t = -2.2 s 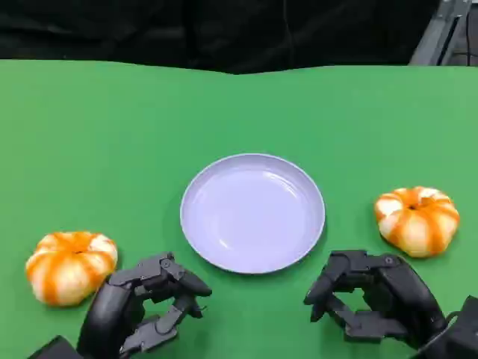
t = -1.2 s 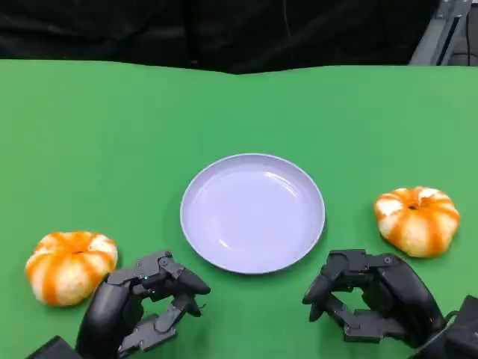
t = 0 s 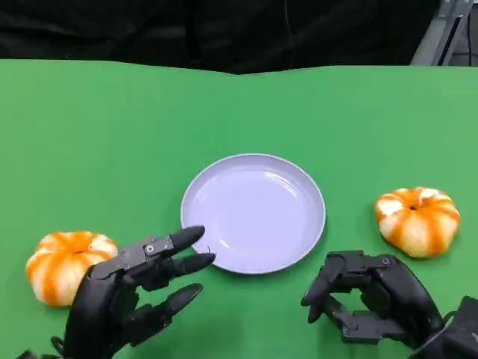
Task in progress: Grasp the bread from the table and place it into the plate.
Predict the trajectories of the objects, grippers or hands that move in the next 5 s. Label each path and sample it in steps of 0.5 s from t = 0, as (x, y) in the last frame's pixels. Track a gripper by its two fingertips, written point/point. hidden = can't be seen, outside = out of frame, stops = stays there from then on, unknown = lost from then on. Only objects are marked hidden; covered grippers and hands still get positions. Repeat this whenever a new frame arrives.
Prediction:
left gripper: (202, 286)/(205, 229) (178, 284)/(176, 217) (154, 282)/(147, 206) (133, 282)/(122, 203) (117, 287)/(104, 213) (100, 292)/(86, 224) (93, 297)/(79, 230) (89, 298)/(78, 232) (87, 299)/(77, 234) (88, 299)/(82, 237) (87, 298)/(81, 240)
right gripper: (320, 298)/(301, 304) (321, 299)/(302, 306) (322, 301)/(303, 308) (324, 302)/(304, 309) (326, 303)/(307, 309) (328, 303)/(310, 310) stops

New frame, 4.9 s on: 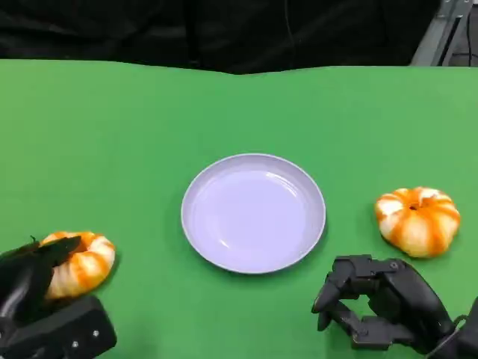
orange striped bread: (70, 266) (70, 266) (76, 257) (102, 241) (146, 228) (191, 221) (227, 202) (244, 193) (251, 194) (260, 206) (263, 214)
left gripper: (87, 298)/(81, 238) (87, 298)/(82, 247) (93, 290)/(87, 242) (118, 277)/(111, 227) (158, 268)/(155, 216) (199, 264)/(202, 212) (231, 245)/(238, 193) (245, 234)/(255, 184) (250, 232)/(263, 184) (256, 244)/(273, 198) (255, 253)/(281, 194)

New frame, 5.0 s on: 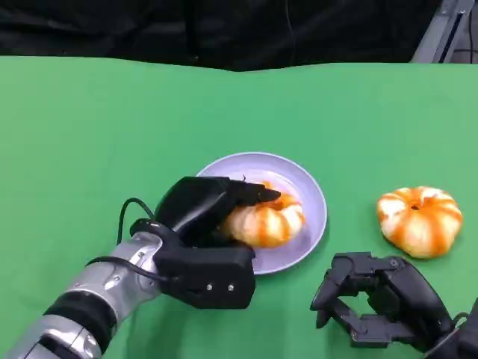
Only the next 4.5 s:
orange striped bread: (263, 214) (255, 211) (260, 230) (261, 234) stops
left gripper: (255, 253)/(281, 194) (260, 241)/(276, 177) (263, 220)/(275, 161) (259, 202)/(263, 138) (251, 209)/(252, 143) (237, 241)/(238, 176) (220, 270)/(223, 210) (202, 297)/(207, 243) (185, 310)/(195, 272) (168, 304)/(187, 292)

